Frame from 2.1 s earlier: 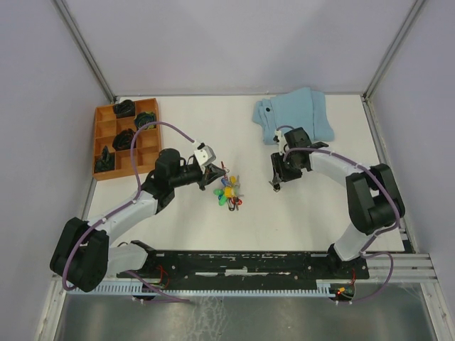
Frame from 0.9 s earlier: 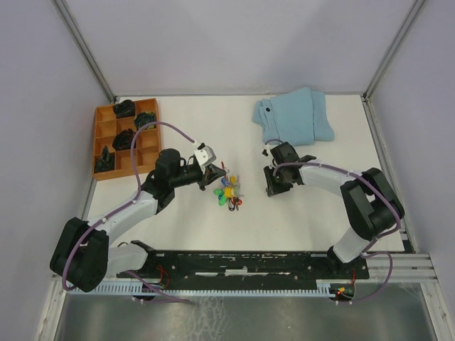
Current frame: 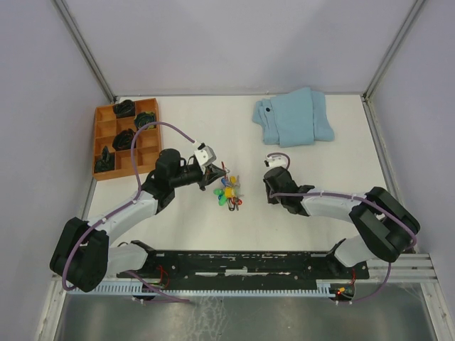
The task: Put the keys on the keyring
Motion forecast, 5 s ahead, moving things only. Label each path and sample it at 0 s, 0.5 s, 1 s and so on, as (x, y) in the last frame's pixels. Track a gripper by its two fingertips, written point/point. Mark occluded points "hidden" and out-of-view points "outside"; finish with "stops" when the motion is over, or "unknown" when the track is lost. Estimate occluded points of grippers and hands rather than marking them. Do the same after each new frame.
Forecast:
key with black tag: hidden hidden hidden (262, 184) (254, 186) (245, 186) (237, 185) stops
robot's left gripper: (226, 173)/(226, 173) (226, 173)/(226, 173) (226, 173)/(226, 173) (226, 173)/(226, 173) (228, 177)/(228, 177) (230, 182)/(230, 182) (231, 186)/(231, 186) stops
robot's right gripper: (269, 193)/(274, 192) (270, 190)/(273, 190) (273, 191)/(273, 191) (269, 181)/(269, 181) (256, 184)/(256, 184) (245, 185)/(245, 185) (238, 185)/(238, 185) stops

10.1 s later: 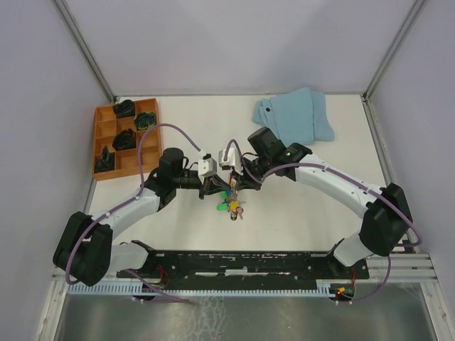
robot's left gripper: (231, 188)/(231, 188) (232, 184)/(232, 184) (231, 184)/(231, 184) (231, 184)/(231, 184) (231, 184)/(231, 184) (231, 185)/(231, 185) (231, 181)/(231, 181) (231, 177)/(231, 177) stops
robot's right gripper: (235, 188)/(235, 188) (237, 186)/(237, 182) (242, 185)/(242, 181) (238, 185)/(238, 184) (238, 183)/(238, 183) (236, 182)/(236, 182) (237, 184)/(237, 184) (238, 182)/(238, 182) (236, 182)/(237, 180) (235, 179)/(236, 176) (235, 178)/(235, 178)

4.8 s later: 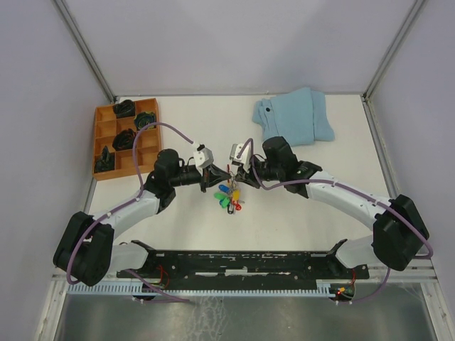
robot's left gripper: (231, 176)/(231, 176) (231, 177)/(231, 177) (232, 178)/(232, 182) (232, 182)/(233, 186) (230, 179)/(231, 184) (232, 180)/(232, 185) (233, 185)/(233, 185) (233, 183)/(233, 183) (233, 178)/(233, 178) (232, 176)/(233, 178) (233, 181)/(234, 185)

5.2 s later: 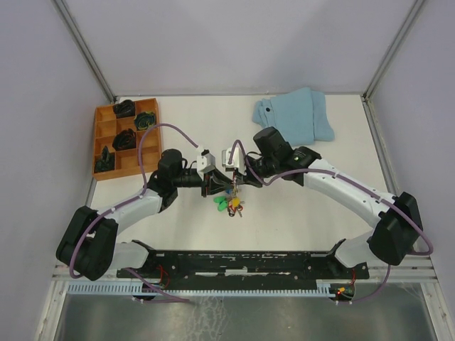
robot's left gripper: (233, 183)/(234, 186) (234, 184)/(234, 184) (234, 181)/(234, 181) (233, 179)/(233, 179) (233, 178)/(234, 182) (233, 180)/(234, 186) (238, 183)/(238, 190) (239, 190)/(239, 190) (239, 189)/(239, 189) (240, 187)/(240, 187) (239, 177)/(239, 177)
robot's right gripper: (236, 182)/(236, 182) (237, 183)/(237, 183) (238, 185)/(238, 185) (237, 183)/(237, 183) (238, 180)/(238, 180) (238, 184)/(238, 184) (238, 186)/(238, 186) (239, 186)/(239, 186) (241, 185)/(241, 185) (246, 188)/(246, 188) (242, 184)/(242, 184)

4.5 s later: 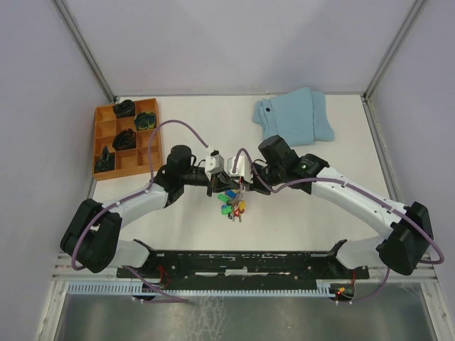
red-handled keyring with tagged keys: (235, 198) (235, 195) (232, 191) (228, 188) stops
key with black tag: (243, 188) (241, 183) (237, 176) hidden hidden (216, 161) stops
robot's left gripper: (240, 186)/(240, 186) (239, 177)/(239, 177) (236, 166)/(236, 166) (229, 158)/(229, 158) (224, 161)/(224, 161) (194, 152)/(213, 152) (159, 153)/(182, 150) (143, 157)/(168, 155) (143, 157)/(169, 157) stops
robot's right gripper: (246, 188)/(246, 188) (242, 183)/(242, 183) (237, 175)/(239, 171) (255, 176)/(273, 159) (265, 186)/(287, 175) (281, 180)/(306, 173) (294, 175)/(322, 172) (299, 176)/(327, 173) (299, 176)/(326, 174) (295, 179)/(323, 175) (289, 182)/(315, 175)

